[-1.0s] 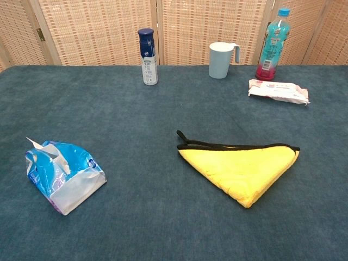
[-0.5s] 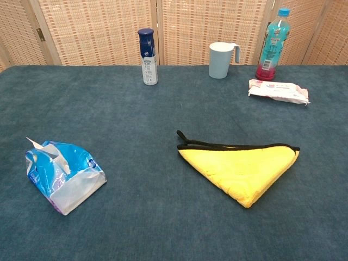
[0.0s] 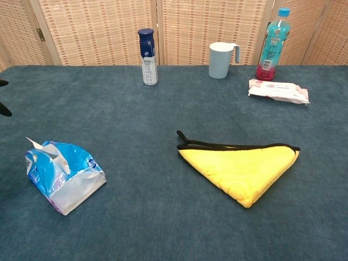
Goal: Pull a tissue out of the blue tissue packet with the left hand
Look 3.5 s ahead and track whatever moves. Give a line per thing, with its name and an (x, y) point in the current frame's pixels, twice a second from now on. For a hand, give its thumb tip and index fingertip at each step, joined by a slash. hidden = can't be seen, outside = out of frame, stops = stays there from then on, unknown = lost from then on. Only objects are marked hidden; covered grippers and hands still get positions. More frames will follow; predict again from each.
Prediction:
blue tissue packet: (65, 176) (65, 176) (65, 176) (62, 179) (77, 177) (84, 175) stops
white tissue: (53, 156) (53, 156) (53, 156) (51, 162) (50, 136) (44, 105) (31, 110) (12, 134)
left robot hand: (0, 142)/(11, 115) (32, 158)/(55, 134) (44, 163)/(61, 146) (47, 157)/(50, 154) (48, 116)/(52, 115) (33, 66)/(36, 64) (12, 43)/(15, 40) outside

